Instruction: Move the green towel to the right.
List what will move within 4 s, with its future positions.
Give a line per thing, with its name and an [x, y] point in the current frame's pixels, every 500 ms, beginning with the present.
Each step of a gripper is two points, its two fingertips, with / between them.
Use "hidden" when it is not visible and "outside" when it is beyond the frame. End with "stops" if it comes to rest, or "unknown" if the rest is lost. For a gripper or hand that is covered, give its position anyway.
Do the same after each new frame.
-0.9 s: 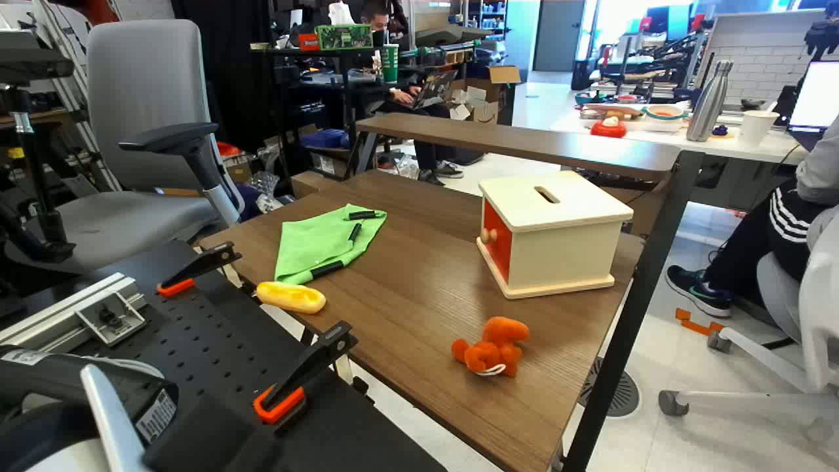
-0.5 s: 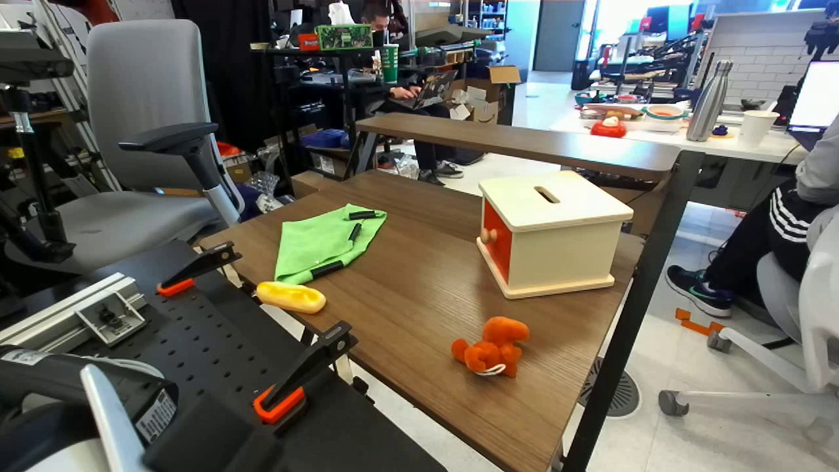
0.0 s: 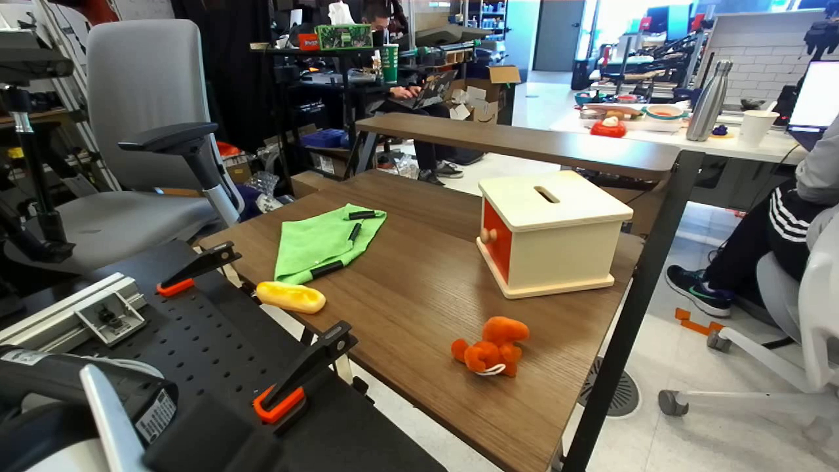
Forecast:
green towel: [328, 243] [328, 243] [328, 243] [328, 243] [328, 243] [329, 243] [345, 241] [377, 244] [402, 249]
black marker: [367, 215] [367, 215] [367, 215] [367, 215] [368, 215] [368, 215] [384, 214] [423, 220] [458, 233]
black marker: [355, 233] [355, 233] [355, 233] [355, 233] [356, 234] [357, 235] [372, 233] [404, 241] [427, 252]
black marker with green cap: [320, 271] [320, 271] [320, 271] [320, 271] [320, 271] [321, 271] [336, 269] [355, 273] [363, 275]
gripper: outside/[220, 10] [252, 94]/[229, 91] [275, 155]/[250, 143] [301, 206]/[277, 192] [319, 228]/[296, 213] [331, 243]/[308, 230] [348, 240]/[325, 227] [386, 239]/[365, 225] [421, 243]/[400, 228]

